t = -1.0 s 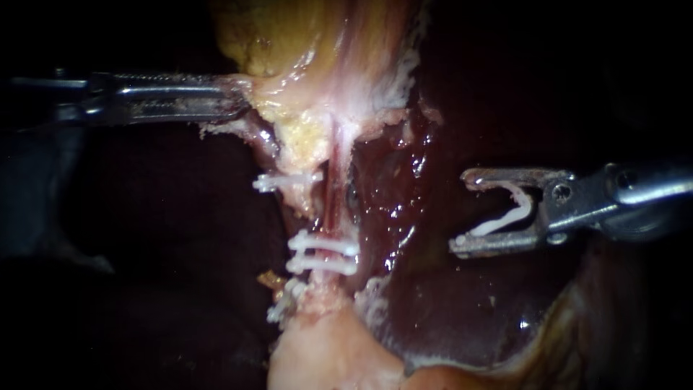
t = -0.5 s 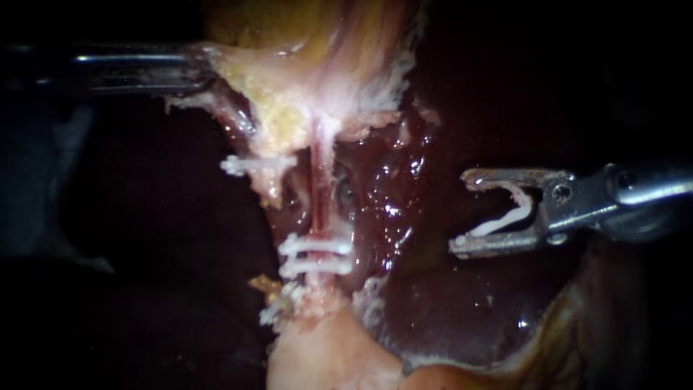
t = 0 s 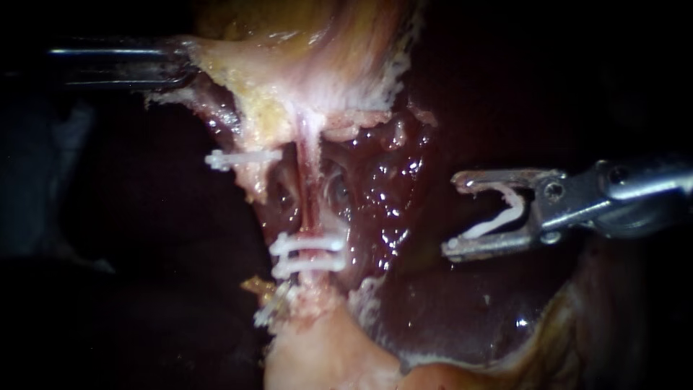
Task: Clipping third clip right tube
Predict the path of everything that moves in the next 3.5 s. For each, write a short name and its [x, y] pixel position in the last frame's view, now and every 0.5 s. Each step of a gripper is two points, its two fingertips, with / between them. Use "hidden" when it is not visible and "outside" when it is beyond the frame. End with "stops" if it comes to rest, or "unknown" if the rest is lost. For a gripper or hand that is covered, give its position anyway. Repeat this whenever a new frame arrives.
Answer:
white surgical clip: [496, 210] [425, 202] [363, 193] [328, 192] [306, 197] [301, 194] [299, 189] [298, 184]
right gripper: [454, 179]/[443, 252] [386, 177]/[374, 244] [330, 170]/[313, 230] [290, 169]/[277, 227] [258, 173]/[253, 235] [251, 175]/[245, 225] [250, 177]/[242, 211] [250, 178]/[239, 197]

